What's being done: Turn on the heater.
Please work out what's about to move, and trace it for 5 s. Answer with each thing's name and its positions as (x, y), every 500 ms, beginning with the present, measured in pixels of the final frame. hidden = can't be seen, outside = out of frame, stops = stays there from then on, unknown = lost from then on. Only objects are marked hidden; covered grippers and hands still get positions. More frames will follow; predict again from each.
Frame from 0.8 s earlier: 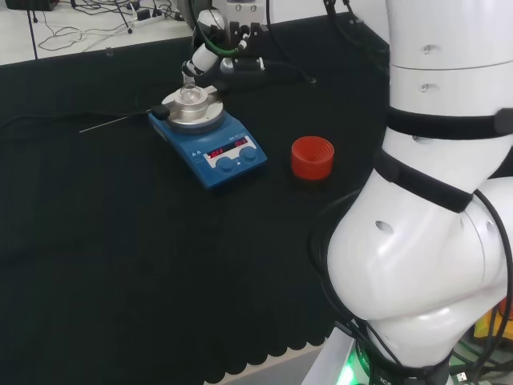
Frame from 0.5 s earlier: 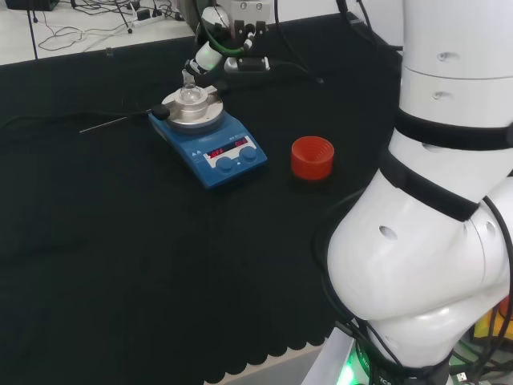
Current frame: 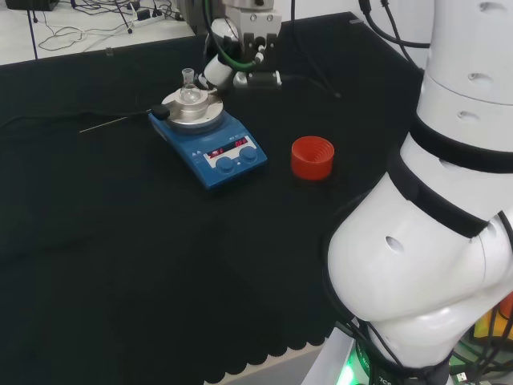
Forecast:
robot's hand: (206, 75) (223, 116) (225, 136) (244, 150) (250, 157) (255, 160) (251, 158) (245, 160) (244, 161) stops

